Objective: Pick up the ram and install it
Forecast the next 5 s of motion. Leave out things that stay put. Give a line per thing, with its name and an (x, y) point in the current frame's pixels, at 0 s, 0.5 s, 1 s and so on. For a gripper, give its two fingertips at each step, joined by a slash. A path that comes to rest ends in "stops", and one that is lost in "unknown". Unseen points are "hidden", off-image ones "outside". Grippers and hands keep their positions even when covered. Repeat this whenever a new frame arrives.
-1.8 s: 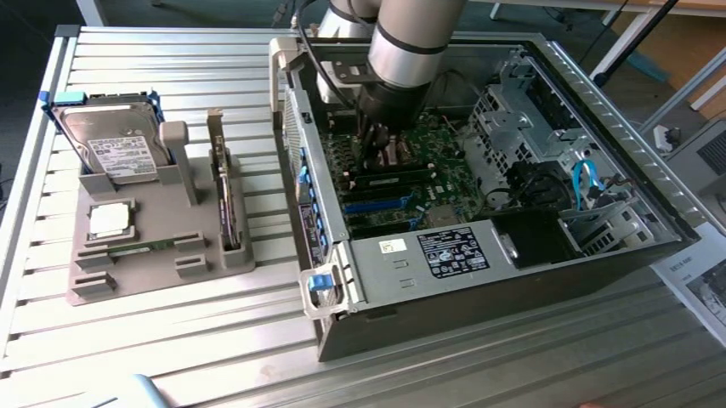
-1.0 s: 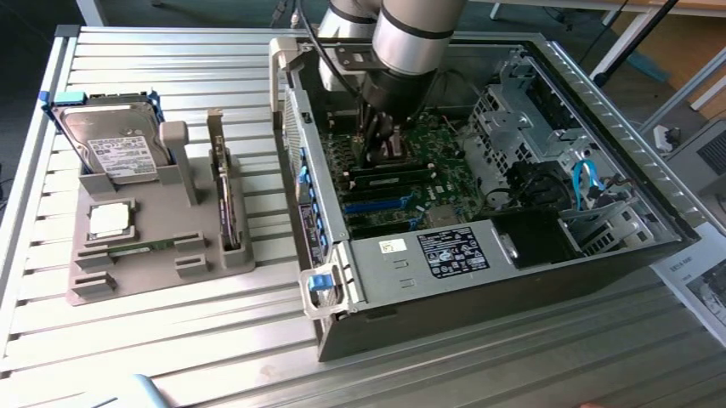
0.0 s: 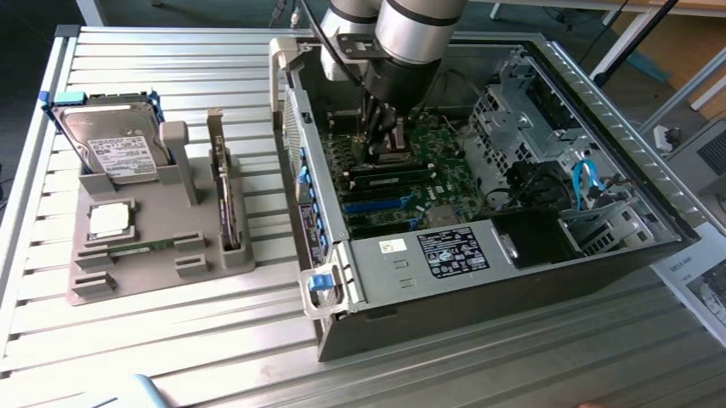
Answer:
black robot gripper: (369, 162)/(375, 159) (373, 161)/(380, 158) (385, 160)/(391, 157) (400, 158)/(407, 155) (411, 157)/(418, 154) (418, 156)/(425, 152) (422, 154)/(429, 151) (426, 146)/(433, 143) (430, 138)/(437, 135) (434, 130)/(441, 127) (437, 122)/(445, 119)

